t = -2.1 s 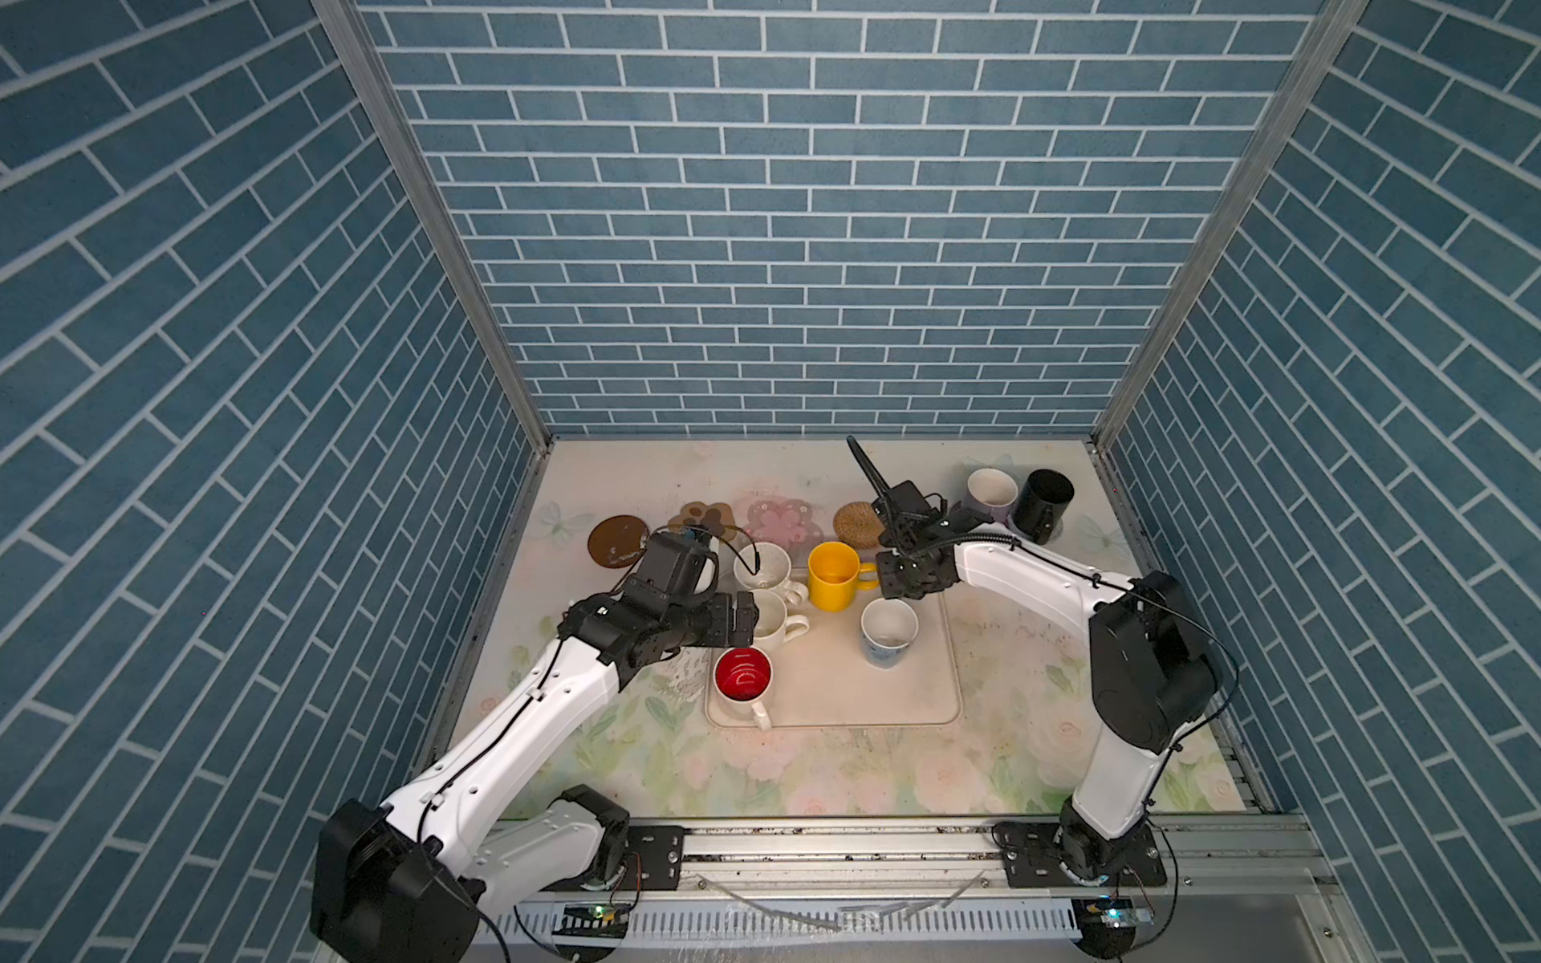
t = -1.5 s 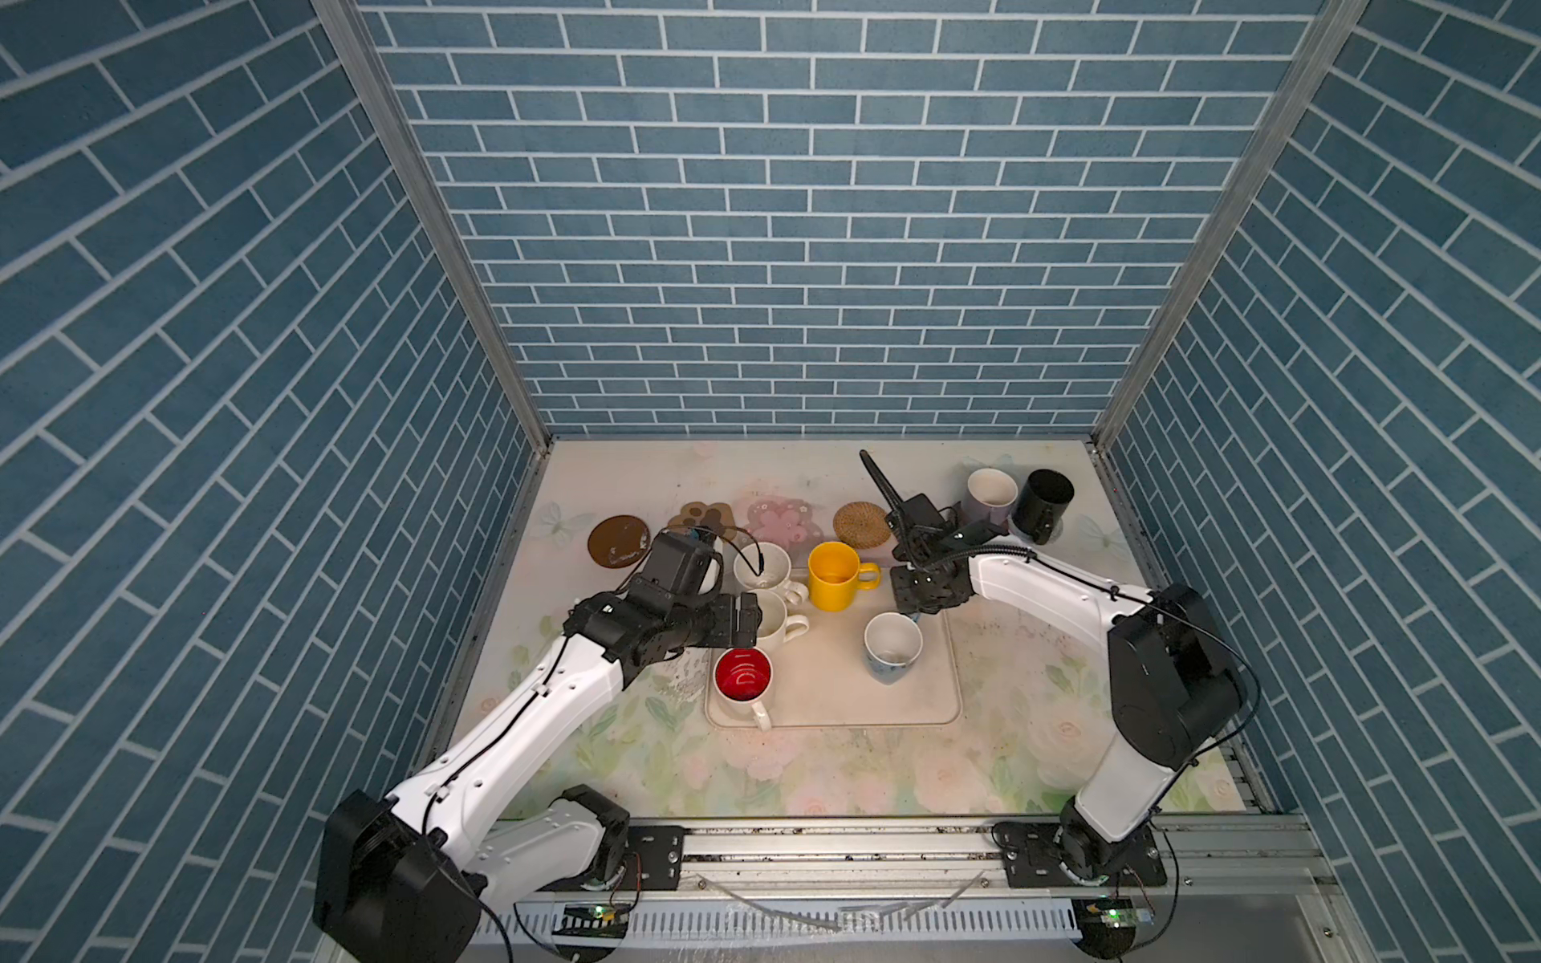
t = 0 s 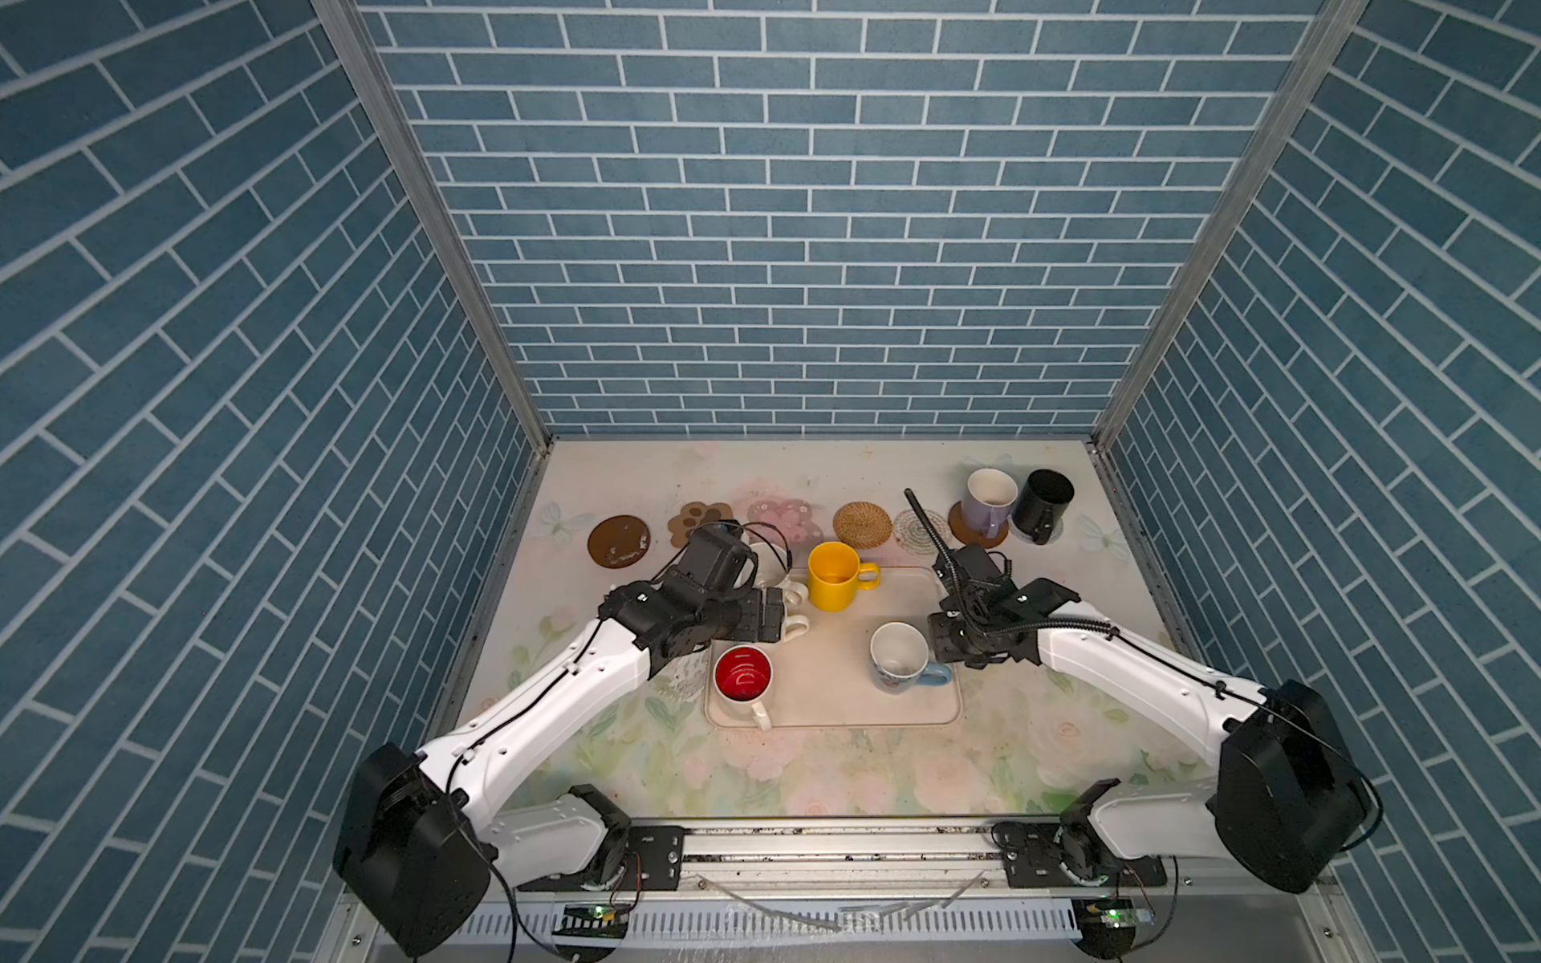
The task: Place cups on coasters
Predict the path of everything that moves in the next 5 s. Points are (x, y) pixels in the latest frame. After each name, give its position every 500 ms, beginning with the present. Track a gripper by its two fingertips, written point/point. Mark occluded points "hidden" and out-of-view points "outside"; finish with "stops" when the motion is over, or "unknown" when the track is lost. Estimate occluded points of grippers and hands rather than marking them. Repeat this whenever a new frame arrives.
light blue mug: (901, 657) (901, 657) (901, 657) (896, 652) (896, 652) (896, 652) (893, 649) (888, 643) (888, 639) (894, 637) (905, 615)
robot's right gripper: (935, 642)/(955, 639) (946, 652)/(967, 645) (921, 671)/(949, 658) (912, 670)/(939, 656) (918, 670)/(945, 657) (920, 674)/(944, 662) (917, 678)/(939, 667) (908, 673)/(924, 665) (901, 676)/(913, 669) (903, 672)/(911, 669) (918, 663)/(926, 659)

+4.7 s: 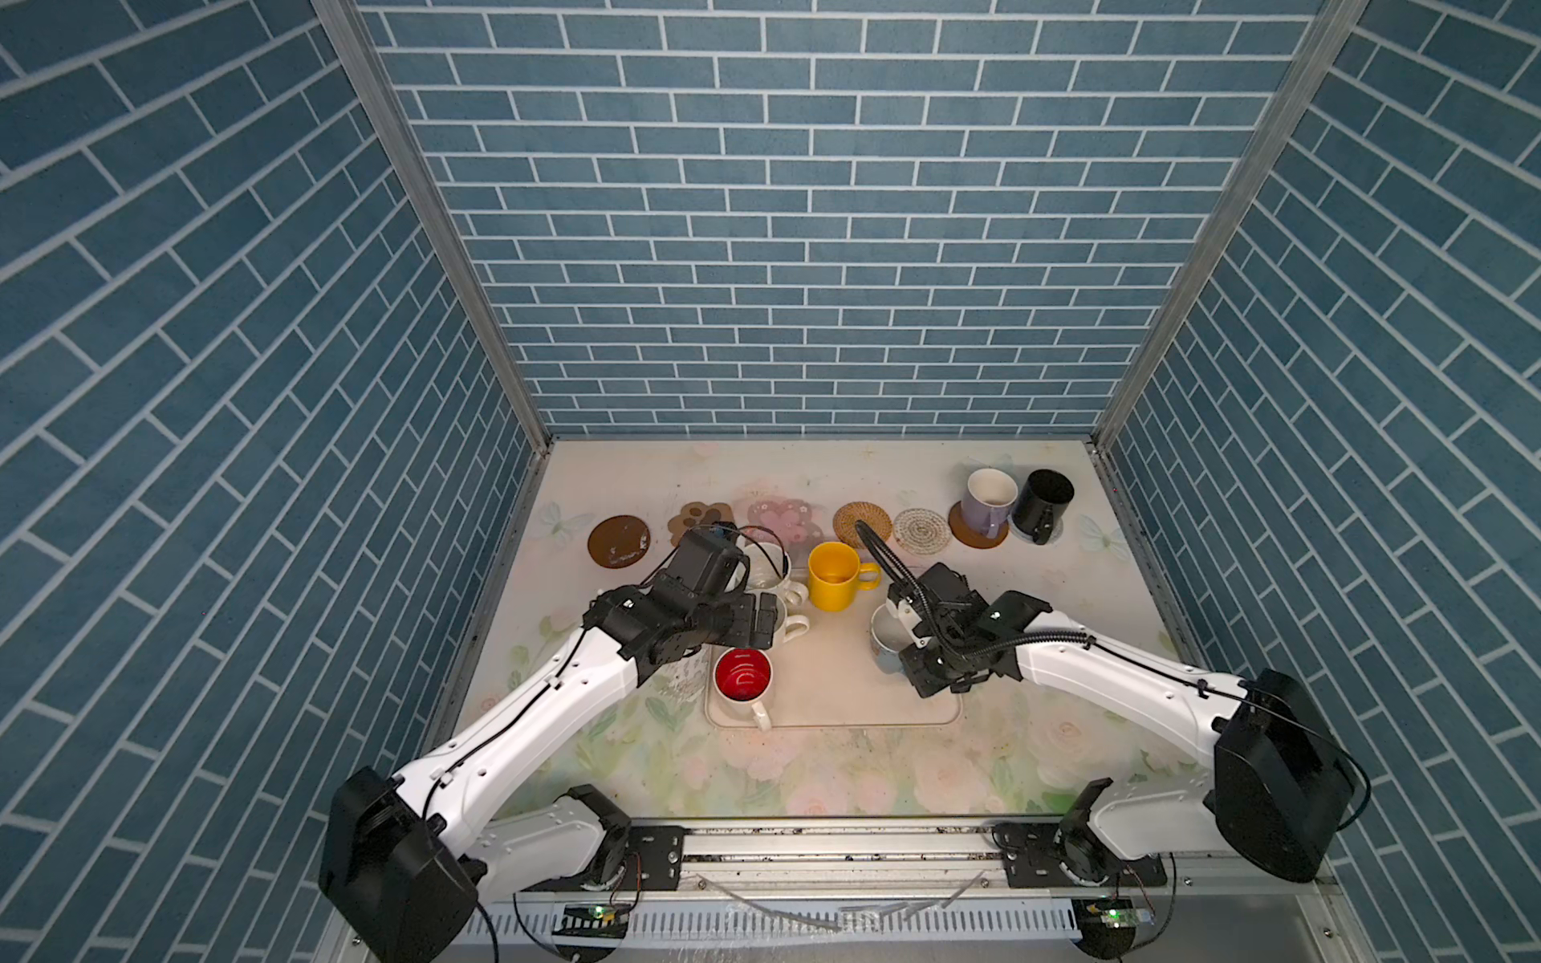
light blue mug: (896, 636) (911, 600) (930, 542) (939, 510) stops
robot's left gripper: (713, 608)/(776, 616) (731, 576)/(793, 586) (755, 538)/(816, 550) (772, 520)/(831, 533) (770, 517)/(829, 530) (767, 515)/(825, 527) (767, 516)/(825, 529) (764, 523)/(820, 534) (755, 539)/(809, 550) (731, 607)/(781, 617) (719, 657)/(759, 659)
robot's right gripper: (910, 674)/(918, 669) (924, 638)/(932, 635) (938, 576)/(946, 575) (942, 538)/(950, 537) (938, 532)/(945, 532) (934, 527)/(942, 527) (929, 527)/(944, 526) (926, 515)/(953, 513) (922, 522)/(950, 517) (923, 560)/(949, 555) (936, 573)/(960, 572)

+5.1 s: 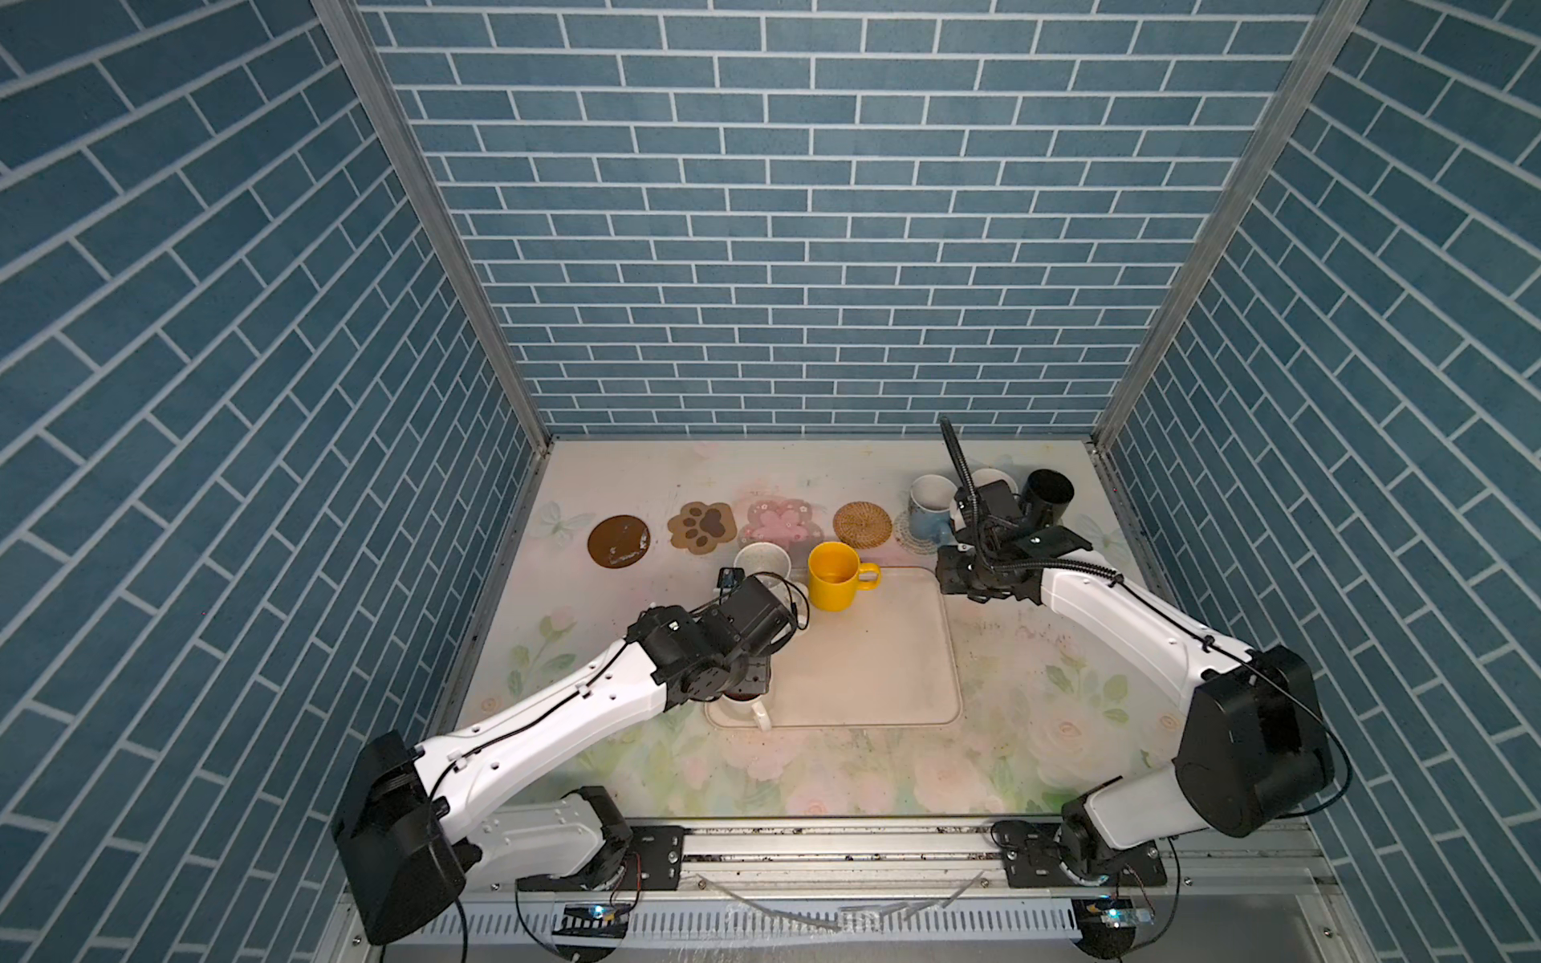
white mug with red interior: (744, 681) (744, 681) (744, 681) hidden hidden hidden hidden hidden hidden (806, 546) (843, 492)
robot's left gripper: (721, 663)/(760, 665) (723, 692)/(758, 691) (729, 692)/(766, 692) (737, 694)/(776, 695) (746, 715)/(782, 715) (759, 720)/(775, 721) (755, 722)/(765, 722) (749, 706)/(760, 707) (755, 656)/(767, 658) (782, 581)/(794, 582) (828, 523)/(838, 525)

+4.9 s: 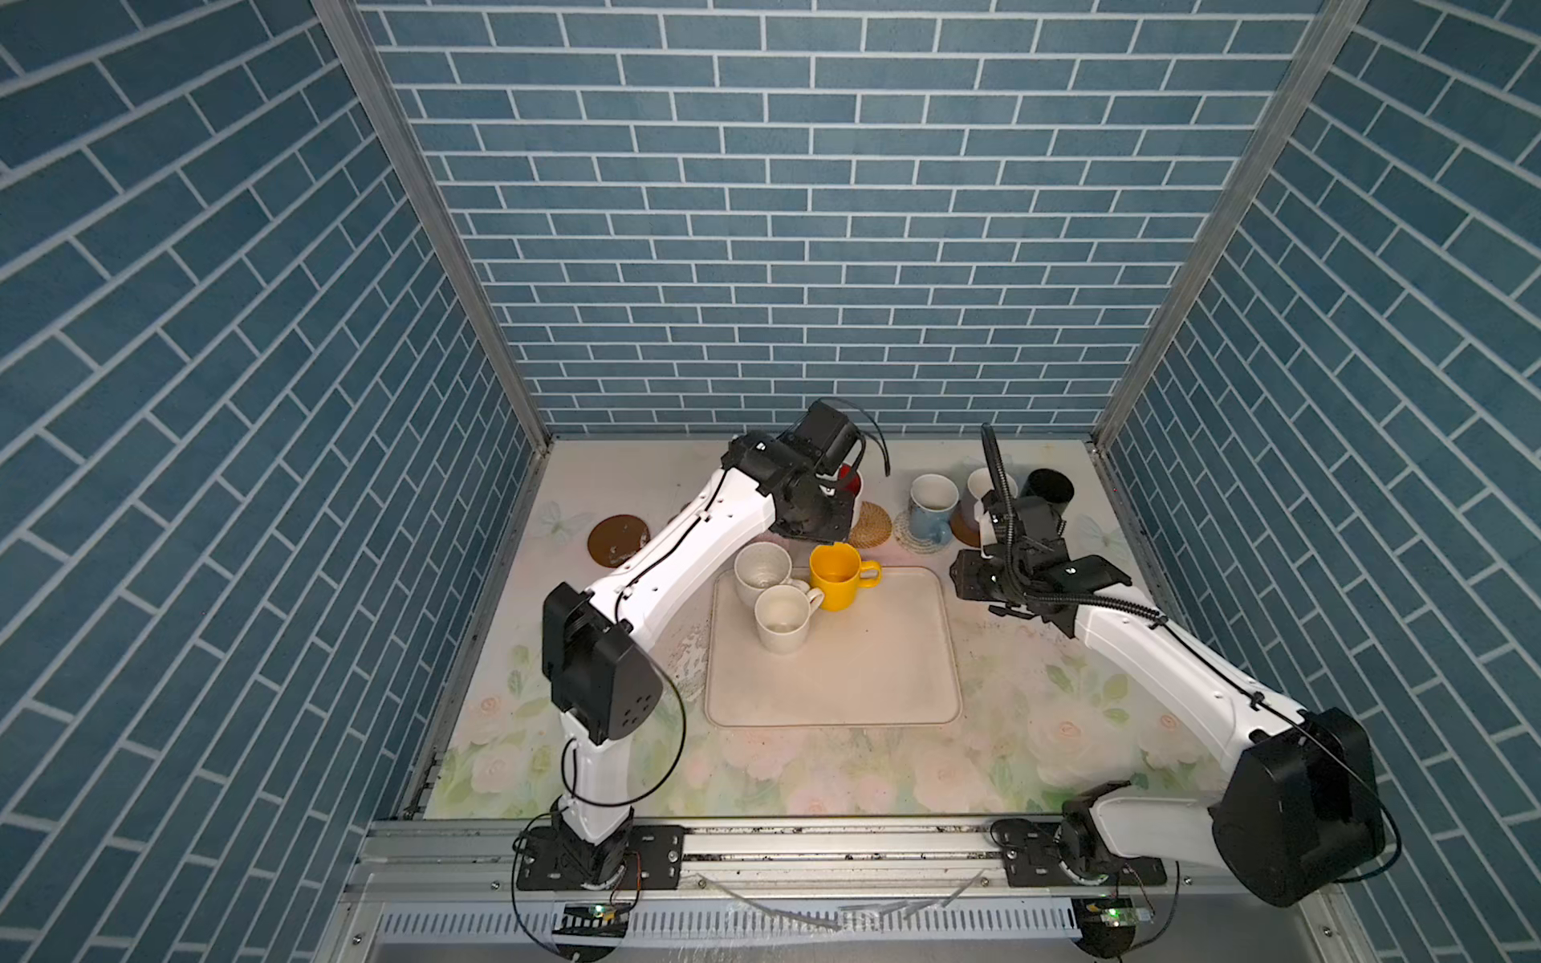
robot's left gripper: (822, 531)/(832, 532) (839, 511)/(848, 513) (843, 516)/(851, 517) (851, 521)/(859, 522) (855, 524)/(863, 525) (851, 531)/(865, 534) (837, 521)/(874, 530) (823, 482)/(866, 493) (756, 550)/(804, 561) (700, 597)/(752, 607) (692, 603)/(743, 613)
robot's right gripper: (953, 571)/(976, 573) (958, 564)/(980, 566) (960, 558)/(980, 561) (957, 560)/(976, 563) (954, 560)/(974, 563) (955, 564)/(974, 566) (954, 559)/(974, 561) (938, 563)/(958, 566) (890, 537)/(909, 538) (871, 539)/(883, 540) (856, 561)/(868, 561)

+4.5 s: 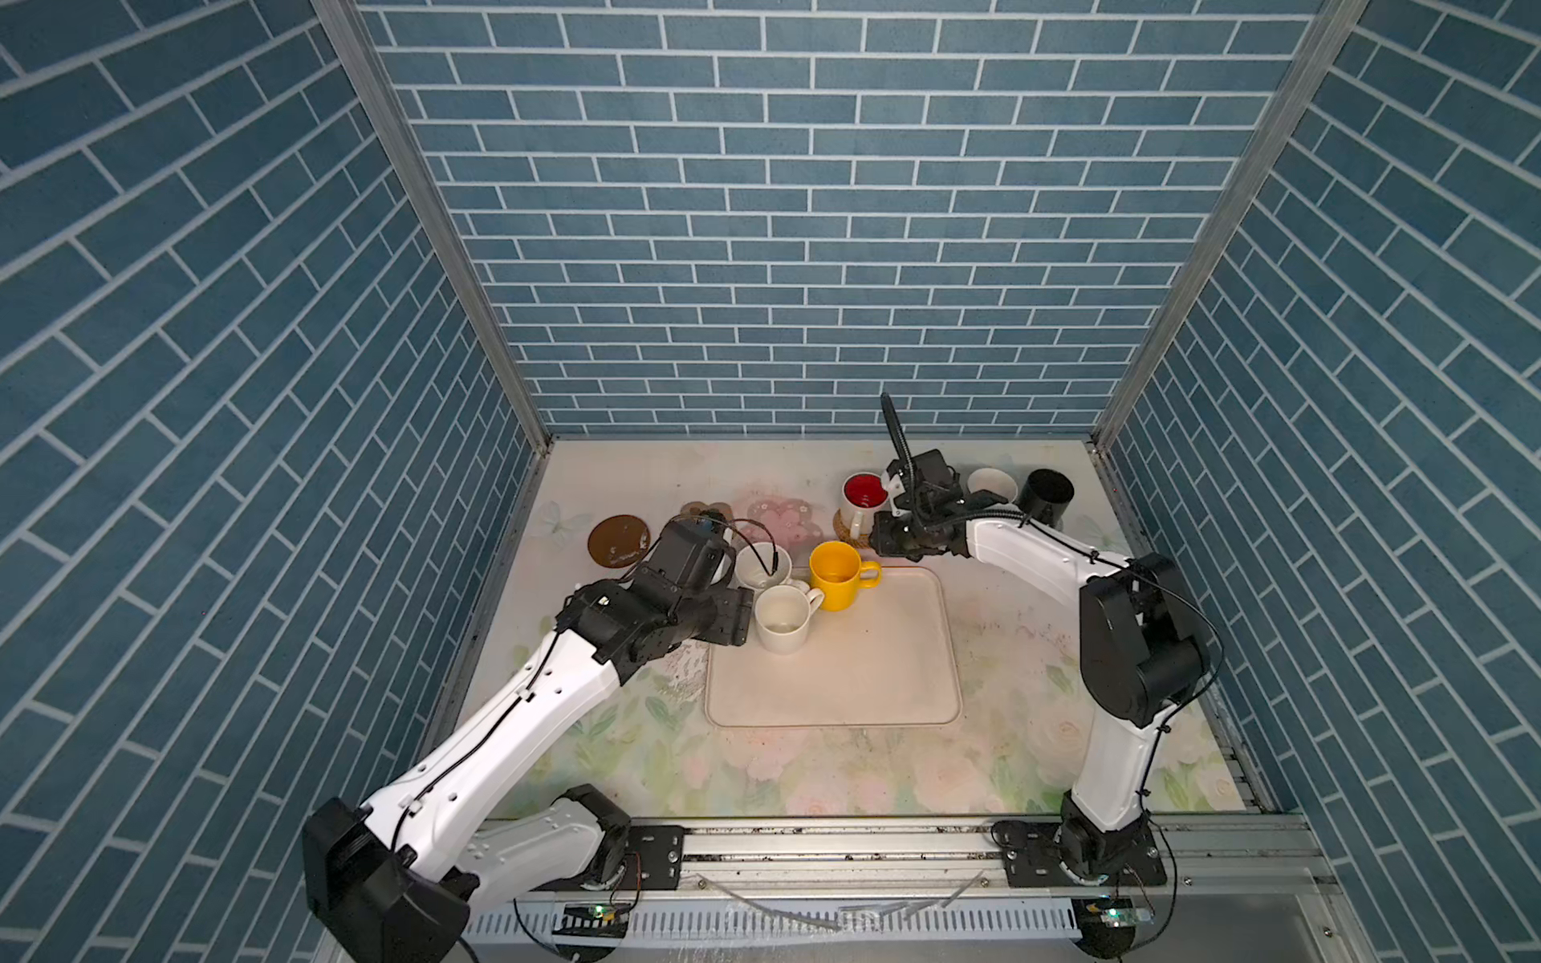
yellow mug: (836, 575) (834, 576) (832, 577) (831, 578) (831, 578) (831, 577) (832, 576) (834, 573) (838, 562) (844, 539) (830, 503)
robot's left gripper: (698, 598)/(750, 608) (692, 603)/(743, 613) (688, 606)/(738, 614) (682, 605)/(732, 610) (675, 604)/(725, 605) (675, 604)/(724, 605) (672, 604)/(721, 604) (671, 603)/(720, 604) (668, 602)/(719, 603) (653, 599)/(717, 600) (651, 599)/(716, 600)
robot's right gripper: (869, 541)/(880, 542) (856, 562)/(868, 562) (854, 578)/(865, 577) (859, 570)/(885, 567) (856, 600)/(884, 590) (851, 611)/(874, 599) (852, 610)/(859, 606) (854, 609)/(861, 605) (864, 595)/(871, 591) (872, 579)/(879, 574) (856, 538)/(864, 534)

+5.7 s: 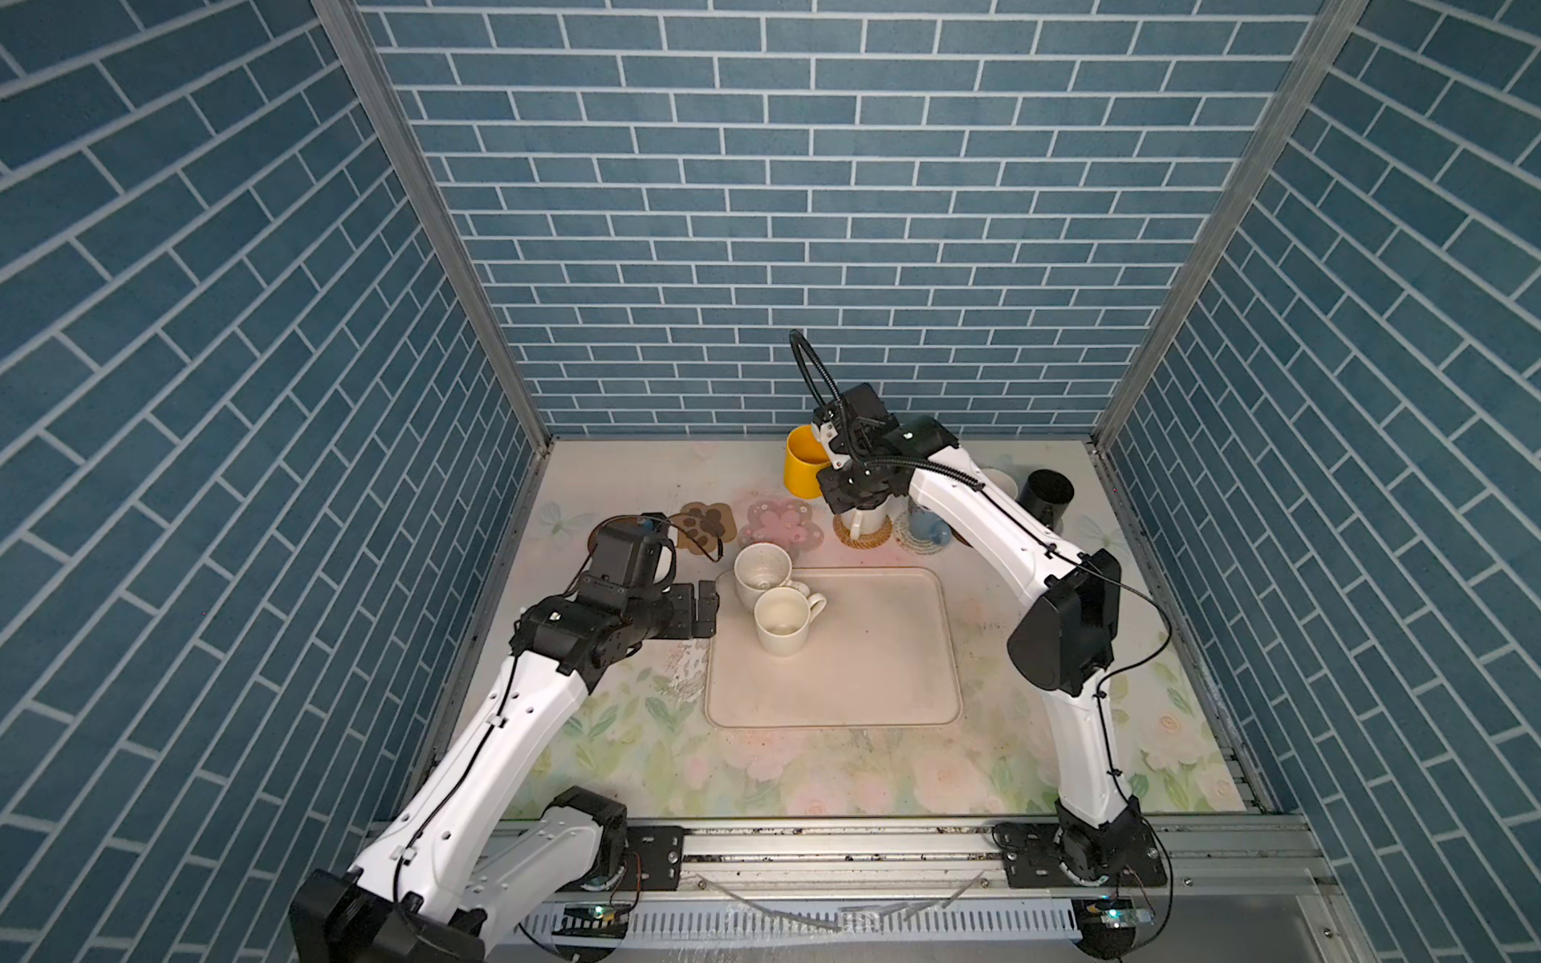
yellow mug: (809, 462) (800, 479) (795, 495) stops
robot's right gripper: (830, 494)/(837, 490) (817, 508)/(824, 505) (813, 519)/(819, 516) (809, 523)/(815, 520) (807, 524)/(814, 521) (796, 523)/(816, 514) (800, 500)/(827, 488) (816, 548)/(843, 534) (813, 578)/(839, 563) (822, 596)/(847, 581) (819, 629)/(844, 613)

